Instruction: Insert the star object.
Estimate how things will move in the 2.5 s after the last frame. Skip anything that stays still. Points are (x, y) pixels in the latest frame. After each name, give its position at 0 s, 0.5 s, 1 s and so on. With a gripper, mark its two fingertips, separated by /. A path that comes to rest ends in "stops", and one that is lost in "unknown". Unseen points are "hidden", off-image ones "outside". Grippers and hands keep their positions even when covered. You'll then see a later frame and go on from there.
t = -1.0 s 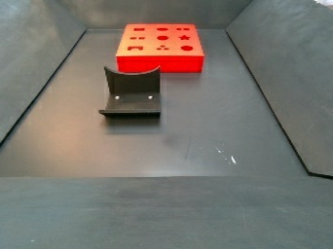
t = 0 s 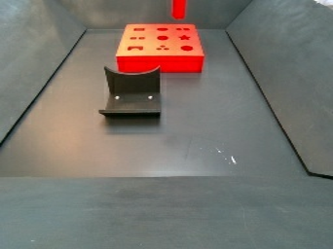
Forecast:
red star peg: (179, 5) (181, 12) (183, 18) (184, 22) (183, 28) (181, 33)
robot gripper: outside outside (176, 9)/(191, 10) (177, 14)/(191, 15) (176, 22)/(190, 23) (174, 28)/(188, 29)

